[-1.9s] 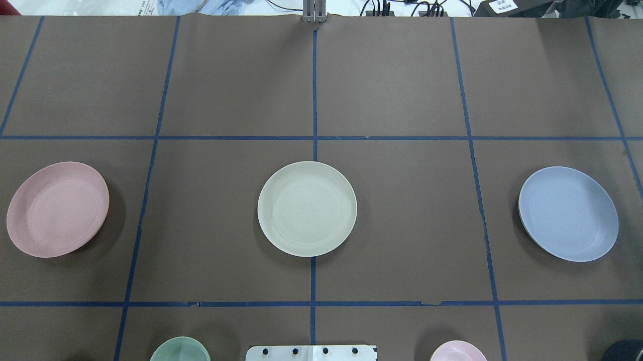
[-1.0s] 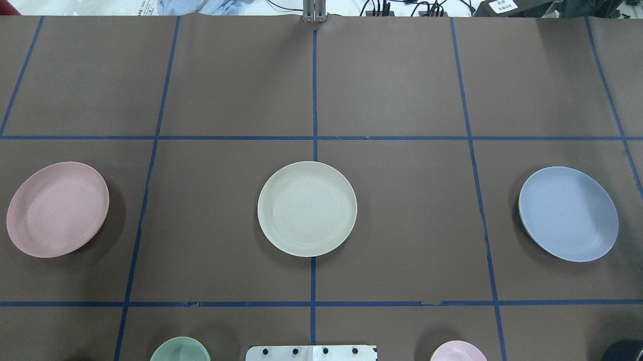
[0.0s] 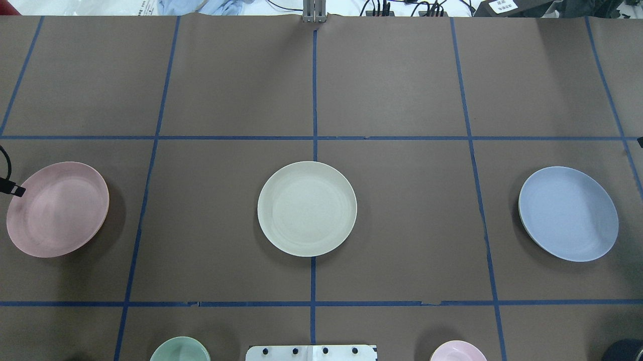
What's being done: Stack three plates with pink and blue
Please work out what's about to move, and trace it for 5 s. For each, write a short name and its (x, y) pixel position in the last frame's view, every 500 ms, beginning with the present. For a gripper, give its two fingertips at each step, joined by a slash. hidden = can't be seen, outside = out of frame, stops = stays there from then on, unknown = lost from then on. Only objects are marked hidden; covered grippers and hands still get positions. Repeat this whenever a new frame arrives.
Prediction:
pink plate: (57, 210) (55, 209) (93, 200) (204, 177) (278, 176) (301, 202) (306, 208) stops
blue plate: (569, 214) (569, 214) (569, 214) (569, 214) (569, 214) (569, 214) (569, 214) (569, 214) (569, 214) (569, 214) (547, 204)
robot's left gripper: outside/(22, 190) (13, 191)/(25, 194) (45, 190)/(47, 190) (138, 159)/(139, 158) (247, 179)/(248, 179) (261, 194)/(268, 192) (234, 178)/(265, 168) (217, 160)/(250, 148) (217, 158)/(249, 146) (216, 157)/(248, 144) (214, 154)/(246, 141)
robot's right gripper: (640, 144)/outside (635, 144)/outside (630, 145)/outside (587, 157)/(616, 153) (583, 165)/(612, 160) (584, 167)/(613, 162) (583, 177)/(612, 172) (596, 197)/(626, 192) (592, 208)/(621, 202) (596, 212)/(615, 209) (601, 211)/(605, 210)

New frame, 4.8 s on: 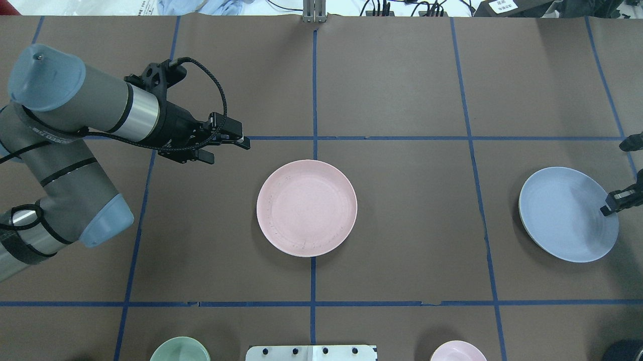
blue plate: (569, 215) (514, 187) (457, 163) (371, 178) (300, 194) (305, 206) stops
robot's left gripper: (215, 156)/(247, 143) (209, 147)/(241, 133) (194, 128)/(226, 112) (186, 118)/(217, 100) (184, 118)/(216, 100) (184, 118)/(215, 100) (149, 114)/(179, 104) (47, 79)/(77, 87) outside outside outside
robot's right gripper: (601, 212)/(609, 211) (584, 200)/(586, 200) (502, 168)/(504, 169) (379, 185)/(381, 186) (346, 205)/(349, 206) (349, 200)/(375, 211) (415, 163)/(446, 176) (549, 136)/(583, 141) (636, 129)/outside outside (636, 124)/outside

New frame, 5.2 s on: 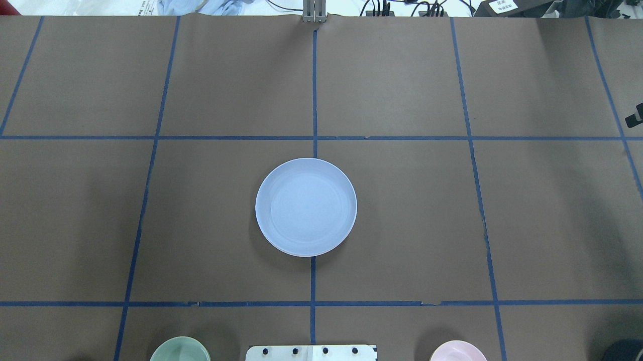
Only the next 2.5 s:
robot's right gripper: (629, 124)/outside (609, 133)/outside (594, 141)/(627, 135) (596, 137)/(628, 130) (599, 130)/(632, 122) (610, 130)/outside

